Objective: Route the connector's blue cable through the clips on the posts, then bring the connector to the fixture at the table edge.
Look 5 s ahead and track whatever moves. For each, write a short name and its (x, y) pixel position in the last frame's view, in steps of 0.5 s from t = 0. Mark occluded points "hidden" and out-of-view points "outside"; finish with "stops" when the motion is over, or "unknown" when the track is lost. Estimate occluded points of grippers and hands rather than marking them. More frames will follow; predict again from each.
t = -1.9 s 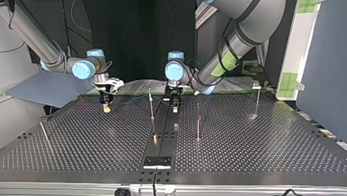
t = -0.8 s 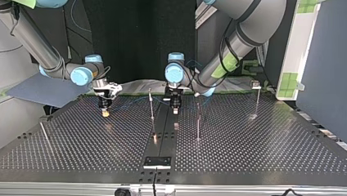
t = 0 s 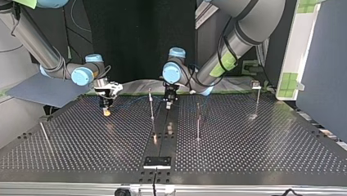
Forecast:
robot's left gripper: (169, 105) (164, 99) (160, 100) (160, 95) (155, 92) (155, 92) (154, 91) (151, 88) (156, 88) (161, 80) (163, 75)

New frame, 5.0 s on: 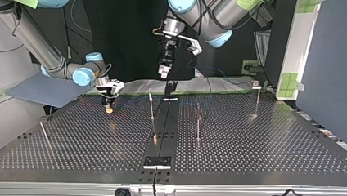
blue cable: (180, 102) (180, 102) (180, 102) (180, 102) (180, 102) (178, 102) (172, 100) (163, 98) (156, 95) stops
small gray connector: (111, 109) (111, 109) (111, 109) (112, 109) (110, 109) (103, 111) (89, 114) (70, 117) (50, 117) (46, 112) (47, 111)
robot's left gripper: (162, 75) (175, 71) (182, 59) (190, 47) (195, 41) (192, 43) (193, 44) (193, 44) stops
robot's right gripper: (111, 108) (112, 108) (112, 108) (113, 108) (112, 107) (104, 110) (91, 113) (72, 116) (49, 117) (48, 110) (48, 109)

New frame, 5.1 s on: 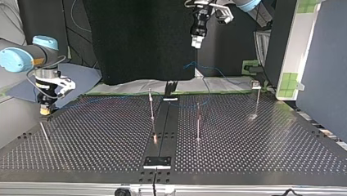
robot's left gripper: (196, 46) (201, 47) stops
robot's right gripper: (48, 110) (43, 113) (43, 111) (48, 111) (49, 113) (44, 112) (48, 114) (47, 116) stops

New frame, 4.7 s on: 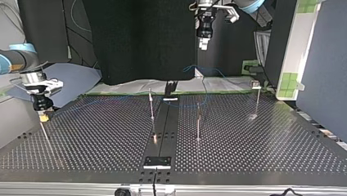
robot's right gripper: (47, 117) (46, 117) (46, 117) (46, 117) (46, 117) (45, 117) (42, 117) (40, 117) (35, 116) (29, 113) (25, 108)

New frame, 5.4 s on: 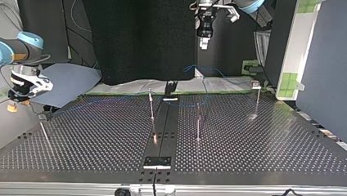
robot's left gripper: (203, 47) (203, 47) (202, 49) (202, 53) (204, 53) (206, 53) (207, 54) (211, 56) (215, 57) stops
robot's right gripper: (19, 106) (32, 99) (40, 100) (69, 100) (96, 98) (116, 95) (137, 90) (155, 83) (166, 78) stops

